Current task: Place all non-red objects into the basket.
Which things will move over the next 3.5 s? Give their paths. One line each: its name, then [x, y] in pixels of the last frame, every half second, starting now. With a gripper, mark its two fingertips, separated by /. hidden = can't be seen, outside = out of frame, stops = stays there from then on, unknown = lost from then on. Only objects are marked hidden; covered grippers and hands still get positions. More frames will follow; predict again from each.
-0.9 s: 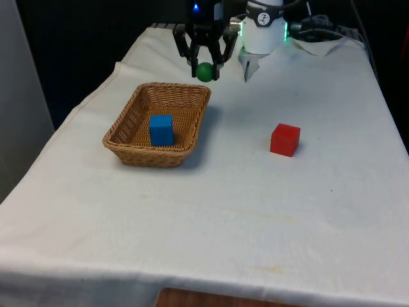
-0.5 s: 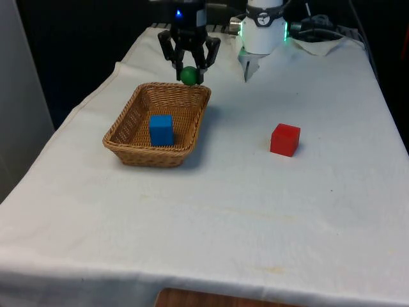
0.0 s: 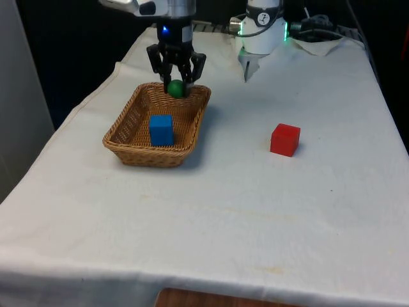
green ball: [176, 89] [167, 95] [157, 100] [161, 105] [165, 109] stops
robot gripper: [167, 91]/[186, 97] [158, 97]/[176, 102] [148, 102]/[166, 108] [151, 97]/[174, 105] [153, 92]/[183, 102] [165, 88]/[199, 97] [183, 85]/[220, 91] [200, 81]/[241, 84]

